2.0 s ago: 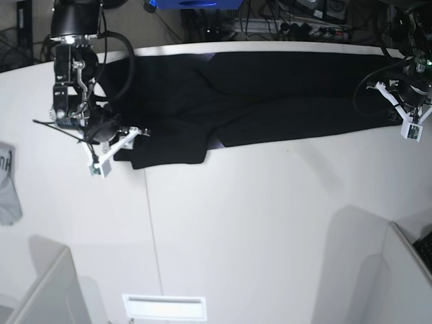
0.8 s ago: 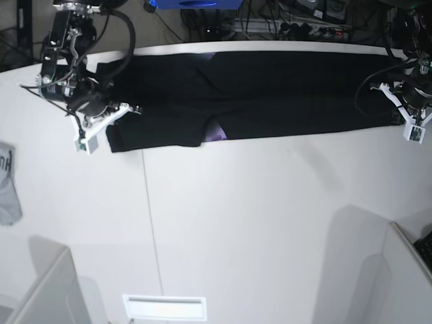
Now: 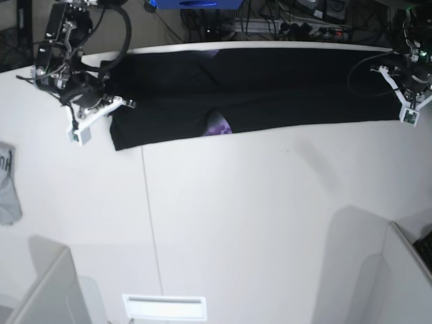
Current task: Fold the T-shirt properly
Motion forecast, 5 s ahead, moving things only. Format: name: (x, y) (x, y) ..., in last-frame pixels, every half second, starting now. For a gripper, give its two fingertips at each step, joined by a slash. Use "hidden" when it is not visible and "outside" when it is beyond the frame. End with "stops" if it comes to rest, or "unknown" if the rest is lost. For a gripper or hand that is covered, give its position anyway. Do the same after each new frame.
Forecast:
black T-shirt with sun print: (246, 92) (247, 92) (247, 92) (246, 114) (240, 130) (239, 133) (239, 133) (242, 133) (255, 132) (249, 132) (239, 132)
robot's left gripper: (397, 100)/(396, 100) (411, 105)/(385, 96) (375, 90)/(375, 90) (368, 124)/(368, 124) (388, 151)/(388, 151) (412, 139)/(412, 139) (403, 128)/(373, 132) (378, 134)/(372, 135) (393, 130)/(391, 131) (378, 138)/(375, 138) (318, 141)/(315, 140)
robot's right gripper: (118, 117)/(118, 117) (122, 118)/(113, 115) (133, 112)/(133, 112) (124, 137)/(124, 137) (110, 169)/(110, 169) (124, 160)/(124, 160) (129, 149)/(129, 149) (130, 139)/(130, 139) (135, 131)/(135, 131) stops

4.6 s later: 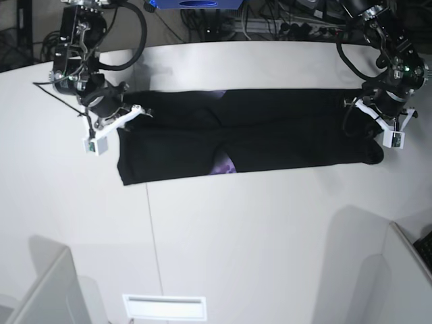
black T-shirt with sun print: (246, 132) (237, 132) (227, 133) (222, 133) (220, 133) (219, 133) (219, 133) (219, 133) stops
robot's left gripper: (367, 138)/(365, 137) (309, 141)/(306, 141) (267, 144)/(265, 144) (263, 144)/(260, 143) (251, 144)/(249, 144) (251, 141)/(244, 139) (218, 145)/(194, 133) (305, 134)/(304, 133) (365, 114)/(365, 114) (353, 119)/(353, 119) (324, 133)/(324, 133)
robot's right gripper: (136, 133)/(136, 133) (136, 133)/(136, 133) (136, 133)/(136, 133) (136, 133)/(136, 133) (136, 135)/(136, 135) (136, 135)/(136, 135) (136, 135)/(136, 135) (141, 159)/(127, 155) (142, 156)/(114, 149) (150, 142)/(136, 140) (141, 146)/(139, 146)

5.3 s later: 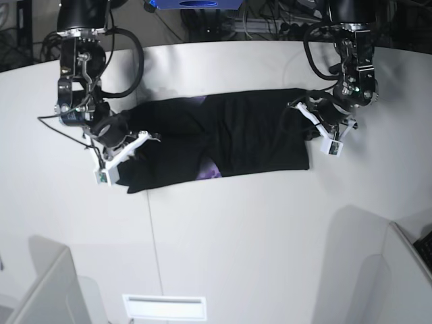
black T-shirt with sun print: (213, 137) (238, 137) (251, 136) (255, 136) (247, 138) (251, 139) (253, 139) (256, 137) (259, 135) stops
robot's left gripper: (300, 136)/(300, 136) (298, 141)/(298, 141) (312, 131)/(312, 131) (310, 130)/(310, 130) (313, 127)/(312, 127) (312, 127)/(312, 127) (296, 125)/(296, 125) (296, 124)/(296, 124) (316, 118)/(316, 118) (357, 89)/(357, 89) (378, 91)/(378, 91)
robot's right gripper: (142, 160)/(139, 160) (205, 158)/(202, 158) (253, 151)/(250, 152) (263, 154)/(260, 154) (222, 174)/(219, 174) (236, 163)/(232, 163) (258, 168)/(255, 168) (274, 155)/(271, 156) (283, 142)/(280, 143) (292, 132)/(280, 136) (313, 121)/(294, 131)

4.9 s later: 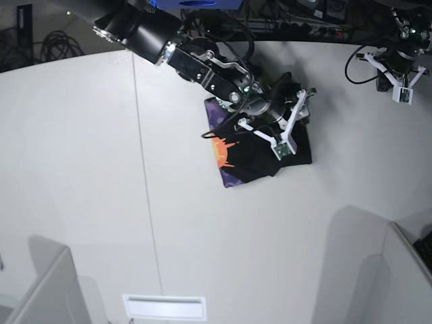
black T-shirt with sun print: (259, 134) (259, 134) (259, 134) (259, 134) (261, 134) (261, 134) (264, 131) (290, 107) (295, 102) (296, 100) (286, 110)
robot's left gripper: (378, 91)/(378, 91) (378, 92)/(377, 91) (377, 90)/(377, 90) (375, 87)/(375, 87) (376, 88)/(376, 88) (376, 89)/(376, 89) (376, 91)/(376, 90) (376, 90)/(376, 90) (376, 90)/(376, 90) (366, 94)/(366, 94) (392, 78)/(392, 78)
robot's right gripper: (305, 129)/(285, 135) (344, 95)/(330, 112) (255, 171)/(255, 171) (256, 171)/(256, 171) (333, 134)/(333, 134) (251, 177)/(251, 177) (244, 155)/(244, 155) (286, 121)/(286, 121) (301, 108)/(301, 108) (319, 110)/(319, 110) (278, 96)/(278, 96)

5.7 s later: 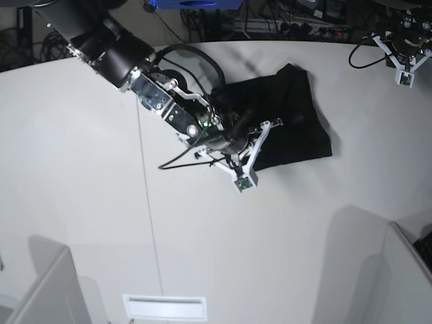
black T-shirt with sun print: (271, 122) (271, 122) (271, 122) (271, 122) (271, 122) (271, 122) (252, 117) (235, 115) (227, 118) (210, 120) (203, 117)
robot's left gripper: (388, 66)/(388, 66) (383, 72)/(382, 72) (381, 69)/(381, 69) (376, 79)/(376, 79) (344, 102)/(321, 98) (309, 121)/(280, 119) (277, 122)/(272, 121) (241, 126)/(238, 120) (233, 139)/(233, 132) (208, 144)/(209, 138) (202, 140)/(202, 133)
robot's right gripper: (259, 155)/(258, 155) (270, 97)/(270, 97) (302, 79)/(302, 79) (310, 84)/(310, 84) (236, 131)/(236, 131) (225, 116)/(225, 116) (155, 128)/(155, 128) (93, 124)/(93, 124) (80, 106)/(80, 106) (86, 97)/(86, 97) (84, 98)/(84, 97)

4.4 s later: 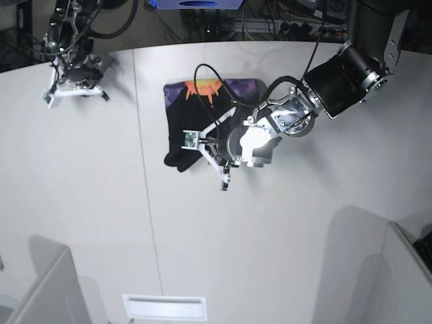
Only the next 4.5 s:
black T-shirt with sun print: (212, 122) (203, 116) (204, 122) stops
robot's left gripper: (212, 147)/(213, 140) (202, 140)/(202, 133) (200, 158)/(203, 133) (178, 212)/(175, 177) (275, 168)/(275, 168) (299, 82)/(299, 82) outside outside outside (275, 17)/(275, 17)
robot's right gripper: (86, 98)/(86, 98) (84, 97)/(84, 97) (85, 98)/(85, 98) (86, 96)/(86, 96) (99, 98)/(98, 98) (113, 65)/(113, 65) (116, 5)/(116, 5) outside (131, 4)/(131, 4) (152, 5)/(152, 5)

